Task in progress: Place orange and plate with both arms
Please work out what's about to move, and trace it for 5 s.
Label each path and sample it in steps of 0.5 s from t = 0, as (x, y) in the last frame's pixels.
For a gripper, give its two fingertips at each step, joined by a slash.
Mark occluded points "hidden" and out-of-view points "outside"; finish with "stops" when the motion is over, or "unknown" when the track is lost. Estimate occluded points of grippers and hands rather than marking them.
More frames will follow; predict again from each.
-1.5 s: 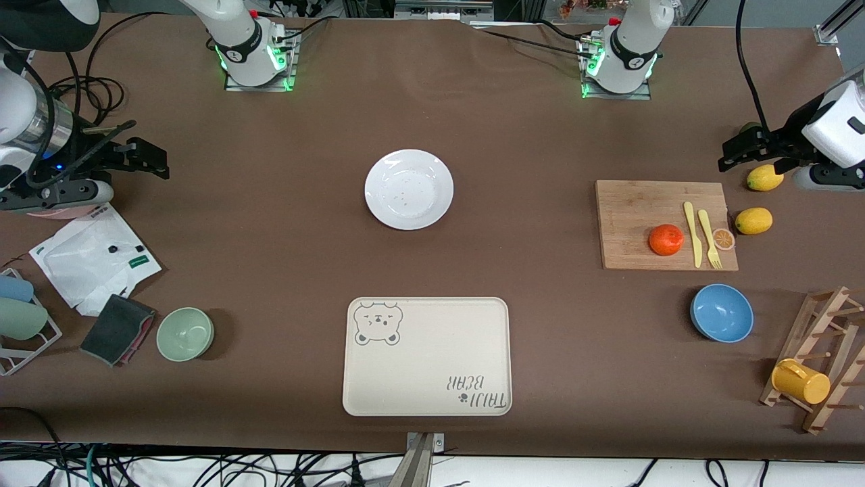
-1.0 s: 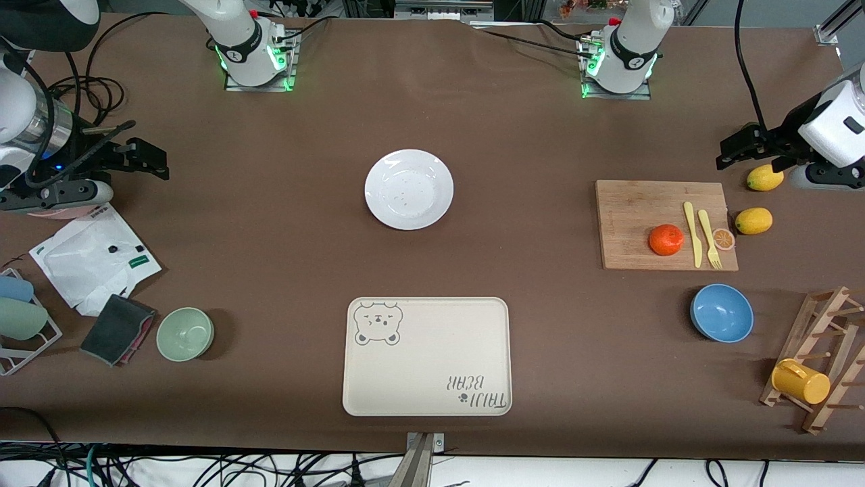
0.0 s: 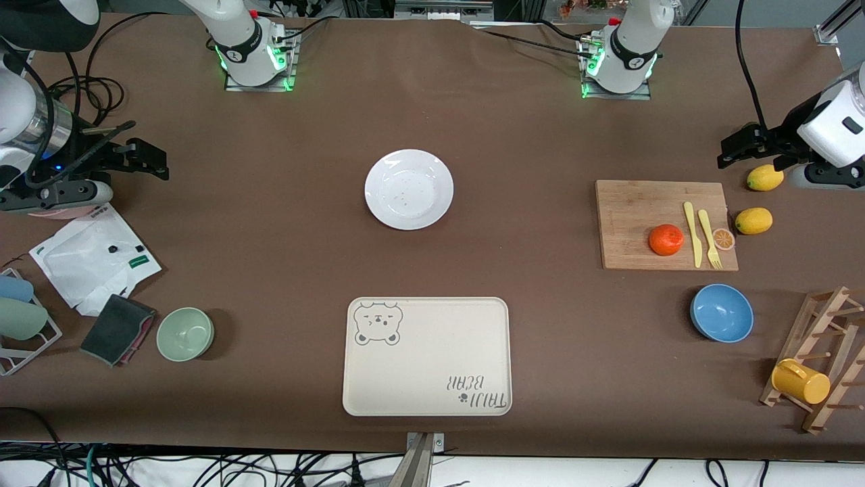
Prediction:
orange: (665, 239) (665, 239) (665, 239) (665, 239) (665, 239) (665, 239) (665, 239) (665, 239) (659, 241) (640, 242) (543, 215)
robot's left gripper: (721, 163)/(772, 165) (722, 163)/(774, 165) (722, 163)/(774, 165) (716, 165)/(767, 167) (696, 204)/(741, 207) (672, 223)/(712, 226) (652, 234)/(687, 236) (649, 236)/(684, 239) (651, 242)/(680, 245) (622, 236)/(653, 240) (524, 209)/(555, 203)

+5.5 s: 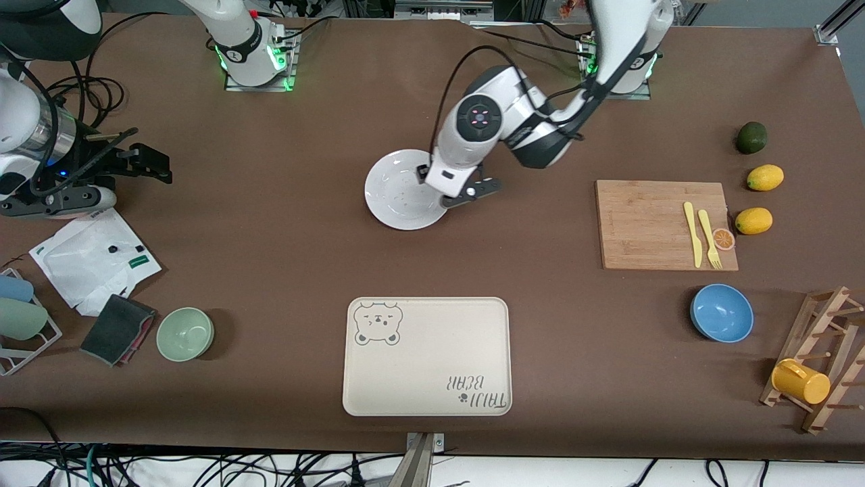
robot's left gripper: (428, 178)/(456, 168) (395, 183)/(420, 173) (390, 186)/(420, 175) (421, 198)/(453, 181) (491, 215)/(529, 202) (584, 221)/(626, 224) (685, 193)/(734, 202) (699, 187)/(752, 193) (690, 173)/(742, 176) (693, 176)/(745, 179) (705, 175)/(756, 176)
robot's right gripper: (117, 185)/(169, 179) (118, 186)/(169, 179) (119, 186)/(170, 179) (122, 185)/(172, 179) (150, 188)/(196, 179) (212, 202)/(248, 191) (259, 213)/(287, 202) (295, 211)/(316, 200) (330, 198)/(346, 186) (346, 198)/(363, 186) (353, 201)/(370, 190)

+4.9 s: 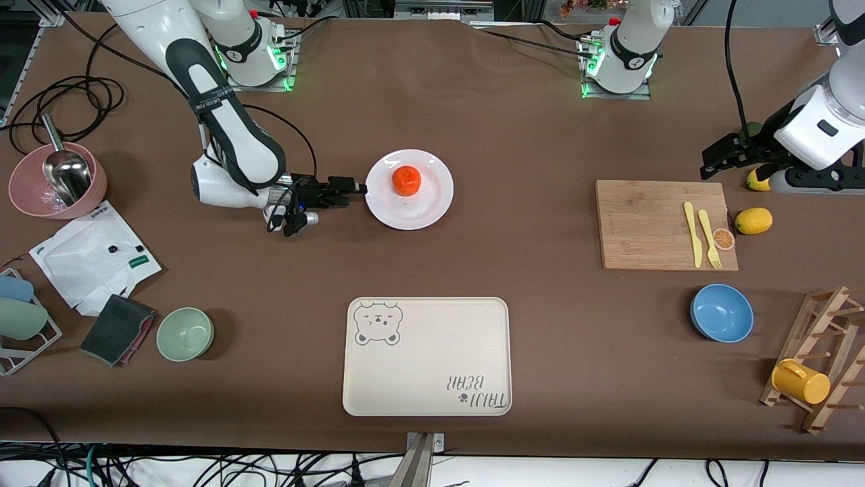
orange: (407, 180) (407, 180) (407, 180) (407, 180) (407, 180) (407, 180) (407, 180) (409, 182) (414, 198) (428, 240) (433, 277)
white plate: (408, 189) (408, 189) (408, 189) (408, 189) (408, 189) (408, 189) (408, 189) (411, 190) (416, 208) (428, 252) (433, 289)
robot's right gripper: (350, 201)/(367, 189) (361, 201)/(376, 191) (364, 202)/(376, 194) (366, 202)/(375, 196) (371, 199)/(378, 194) (375, 196)/(381, 192) (375, 195)/(379, 192) (378, 193)/(379, 192) (380, 203)/(381, 203) (390, 244)/(391, 244) (403, 303)/(403, 303)

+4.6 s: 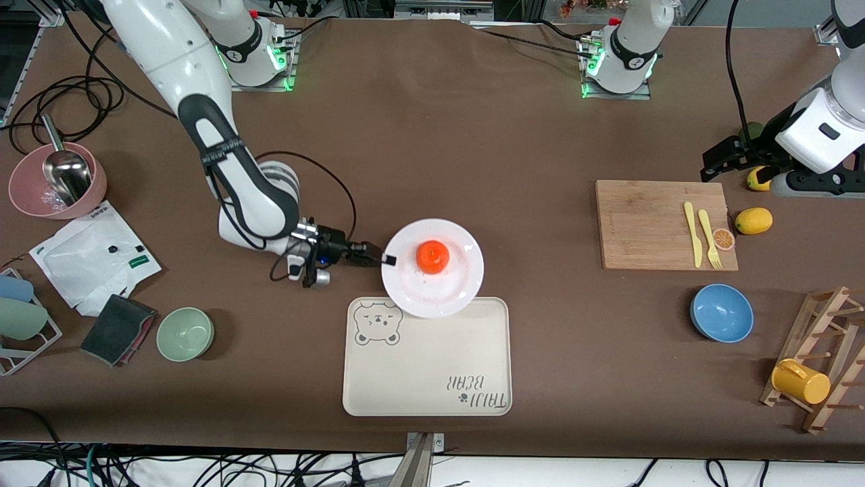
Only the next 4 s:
orange: (432, 256) (433, 286) (434, 316) stops
white plate: (432, 268) (433, 298) (434, 328) stops
robot's right gripper: (396, 263)/(397, 263) (402, 314)/(402, 314) (398, 321)/(399, 321) (394, 320)/(402, 321) (383, 313)/(394, 313) (341, 273)/(363, 267) (257, 227)/(288, 213) (171, 176)/(215, 163) (133, 158)/(183, 146)

